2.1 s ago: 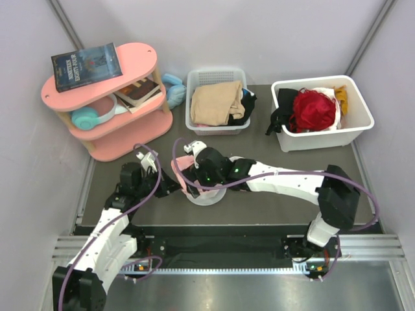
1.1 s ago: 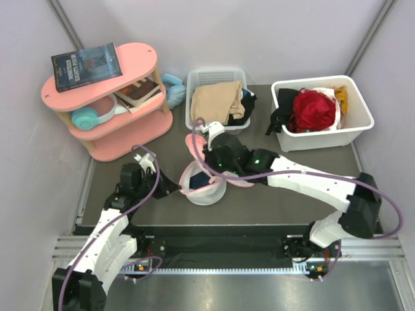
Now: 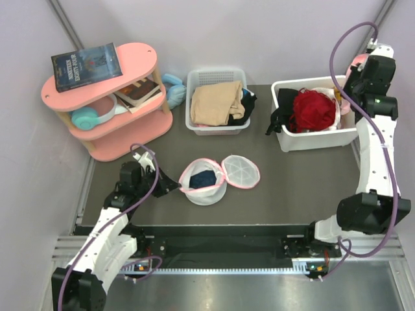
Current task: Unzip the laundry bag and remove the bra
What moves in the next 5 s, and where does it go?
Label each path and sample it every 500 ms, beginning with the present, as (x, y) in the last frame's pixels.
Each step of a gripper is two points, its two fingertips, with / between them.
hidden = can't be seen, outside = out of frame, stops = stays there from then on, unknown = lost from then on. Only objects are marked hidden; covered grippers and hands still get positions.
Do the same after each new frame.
white mesh laundry bag with pink trim: (218, 179) (218, 179) (218, 179) (218, 179) (220, 188) (222, 195) (222, 194) (223, 194) (222, 193) (219, 189) (219, 189)
pink bra: (352, 83) (348, 113) hidden (348, 113) stops
navy blue bra: (202, 180) (202, 180) (202, 180) (202, 180) (203, 186) (204, 188) (206, 188) (207, 188) (205, 187) stops
robot's right gripper: (349, 88)/(349, 88) (333, 94)/(358, 100) (295, 94)/(320, 95) (196, 172)/(209, 165) (193, 199)/(207, 191) (195, 200)/(211, 192) (195, 191)/(213, 184) (197, 187)/(217, 182) (203, 187)/(208, 185) (201, 180)/(202, 180) (203, 190)/(203, 190)

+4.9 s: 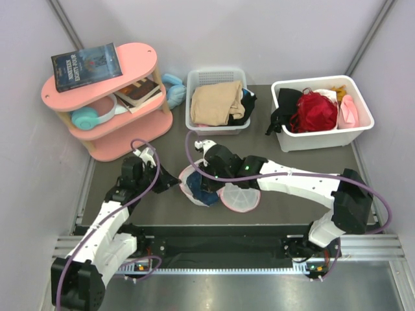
navy blue bra: (202, 188) (204, 190) (213, 130) (301, 73) (349, 77) (330, 98) (333, 107) stops
robot's right gripper: (203, 186)/(203, 186) (205, 190)/(205, 190) (224, 128)/(224, 128) (311, 61)/(311, 61) (356, 71)/(356, 71) (329, 87)/(350, 97) (328, 72)/(356, 81) (247, 174)/(268, 175) (253, 191)/(267, 193) (255, 192)/(261, 193) (264, 184)/(264, 184)

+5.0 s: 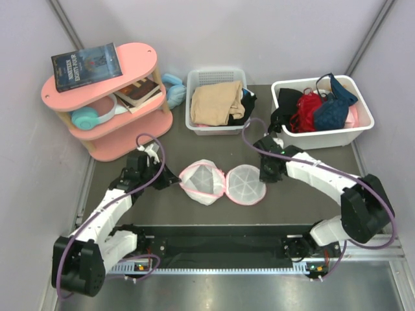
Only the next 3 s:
white mesh laundry bag with pink trim: (222, 183) (229, 172) (212, 177) (210, 177) (211, 177) (215, 176) (215, 176)
robot's left gripper: (180, 180)/(180, 180) (191, 179)/(191, 179) (189, 179)/(189, 179) (188, 180)/(190, 179) (169, 189)/(186, 179) (148, 169)/(165, 157) (138, 154)/(155, 142)
robot's right gripper: (266, 181)/(266, 181) (266, 156)/(266, 156) (217, 165)/(217, 165) (191, 176)/(191, 176) (180, 175)/(197, 174) (214, 156)/(233, 155) (269, 147)/(291, 150)

